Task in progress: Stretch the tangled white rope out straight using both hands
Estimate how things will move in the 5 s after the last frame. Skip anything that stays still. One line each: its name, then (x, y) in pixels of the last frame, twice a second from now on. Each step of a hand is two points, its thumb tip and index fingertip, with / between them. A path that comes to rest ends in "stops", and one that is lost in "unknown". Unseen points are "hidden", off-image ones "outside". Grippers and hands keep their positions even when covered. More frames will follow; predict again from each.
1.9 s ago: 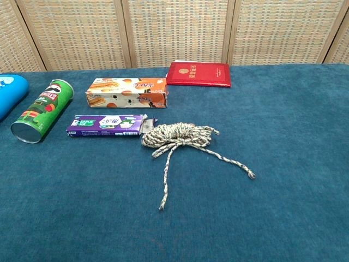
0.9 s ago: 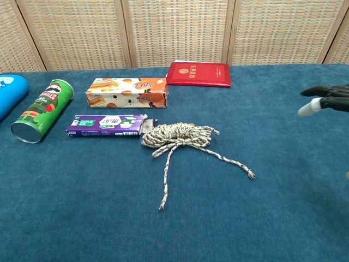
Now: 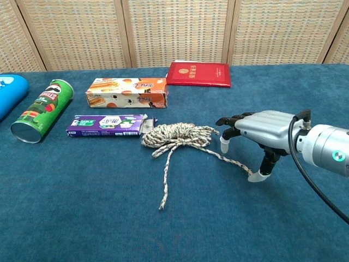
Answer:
left robot hand: outside outside outside outside outside outside outside outside (0, 153)/(27, 91) (61, 160)/(104, 94) (133, 184)/(146, 170)
right robot hand: (249, 179)/(225, 152) (250, 174)/(234, 148) (248, 173)/(232, 148) (242, 173)/(228, 148) (244, 173)/(233, 151) (247, 165)/(239, 151) (248, 163)/(243, 156) (248, 163)/(246, 158) (248, 160)/(247, 156) (247, 156)/(246, 152) (246, 156)/(245, 151)

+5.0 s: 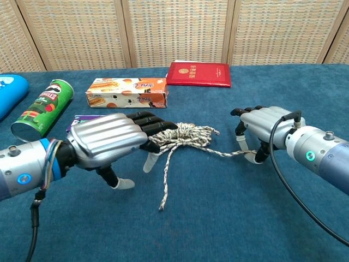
white braided rope: (181, 139) (181, 139) (181, 139) (181, 139) (181, 139) (181, 139) (180, 138) (175, 134) (166, 135) (164, 135) (164, 140)
left robot hand: (133, 184)/(146, 170) (157, 197)/(169, 187) (163, 202)/(173, 194) (165, 204)/(171, 199) (165, 203)/(168, 199) (164, 199)/(167, 195) (139, 174)/(141, 170) (72, 130)/(75, 127) (31, 117)/(33, 114) (24, 117)/(27, 115) (0, 104)/(16, 46)
right robot hand: (246, 156)/(245, 151) (244, 156)/(243, 152) (245, 156)/(244, 151) (245, 157)/(244, 152) (245, 158)/(244, 153) (245, 158)/(244, 153) (249, 150)/(248, 145) (275, 131)/(274, 127) (309, 128)/(308, 123) (320, 130)/(318, 126) (314, 126)/(298, 69)

